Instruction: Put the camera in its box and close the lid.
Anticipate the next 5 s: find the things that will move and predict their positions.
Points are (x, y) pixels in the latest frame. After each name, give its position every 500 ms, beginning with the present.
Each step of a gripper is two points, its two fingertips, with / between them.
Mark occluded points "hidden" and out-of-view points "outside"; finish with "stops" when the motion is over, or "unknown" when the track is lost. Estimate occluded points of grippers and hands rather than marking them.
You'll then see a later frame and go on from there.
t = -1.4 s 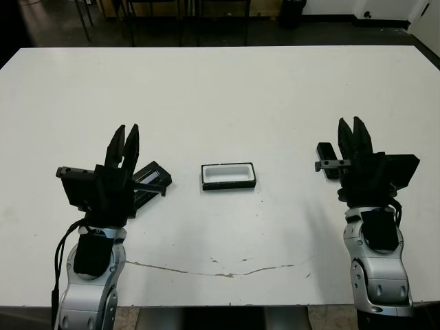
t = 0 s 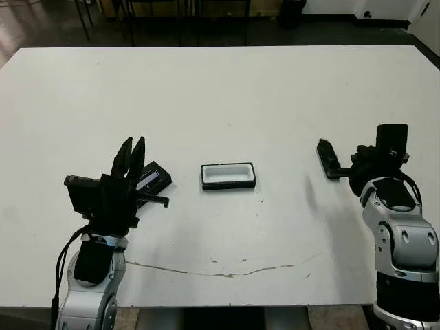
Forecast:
small black camera: (329, 161) (329, 161) (329, 161) (329, 161) (329, 161) (329, 160) (333, 153) (317, 120) (275, 116) (253, 134) (251, 149)
right gripper: (320, 139)/(382, 136) (316, 144)/(374, 141) (313, 149)/(367, 146) (309, 155)/(361, 152) (307, 161)/(357, 159) (317, 160)/(348, 161) (325, 154)/(346, 153) (309, 129)/(331, 118) (271, 128)/(285, 108) (253, 144)/(259, 122) (251, 158)/(254, 137)

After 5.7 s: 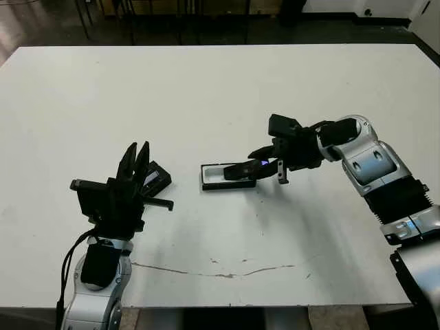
small black camera: (247, 169) (241, 171) (228, 172) stops
left gripper: (135, 142)/(148, 141) (136, 143)/(148, 142) (137, 146)/(149, 146) (136, 148)/(148, 148) (136, 147)/(148, 147) (136, 146)/(148, 145) (103, 140)/(116, 140) (81, 129)/(116, 151) (109, 135)/(157, 177) (109, 154)/(154, 191) (110, 171)/(149, 202)
right gripper: (248, 177)/(247, 157) (243, 179)/(241, 159) (229, 179)/(228, 159) (230, 177)/(231, 155) (235, 166)/(242, 131) (239, 156)/(254, 107) (263, 140)/(300, 105) (296, 149)/(313, 138) (300, 142)/(310, 135) stops

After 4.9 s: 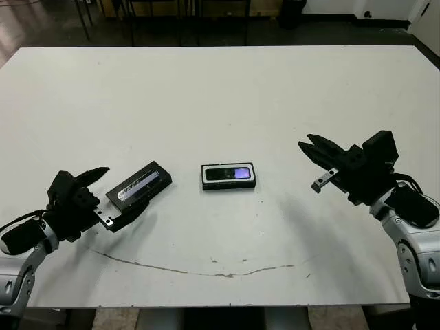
black box lid: (140, 189) (140, 189) (136, 184) (151, 188) (178, 174) (205, 160) (211, 156) (212, 153) (215, 159) (220, 166) (223, 169)
left gripper: (109, 168)/(149, 201) (115, 179)/(150, 206) (111, 175)/(140, 199) (128, 186)/(149, 207) (154, 167)/(172, 192) (181, 147)/(195, 177) (188, 142)/(202, 171) (190, 141)/(203, 168) (192, 147)/(206, 174) (197, 155)/(209, 182) (200, 160)/(209, 189)

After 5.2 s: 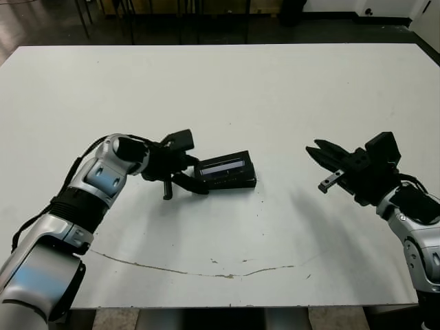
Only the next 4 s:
black box lid: (224, 169) (232, 175) stops
left gripper: (200, 162)/(209, 192) (209, 162)/(217, 192) (204, 161)/(209, 200) (199, 159)/(202, 208) (177, 132)/(197, 173) (166, 105)/(204, 124) (226, 136)/(239, 140) (224, 158)/(236, 161) (221, 165)/(232, 168)

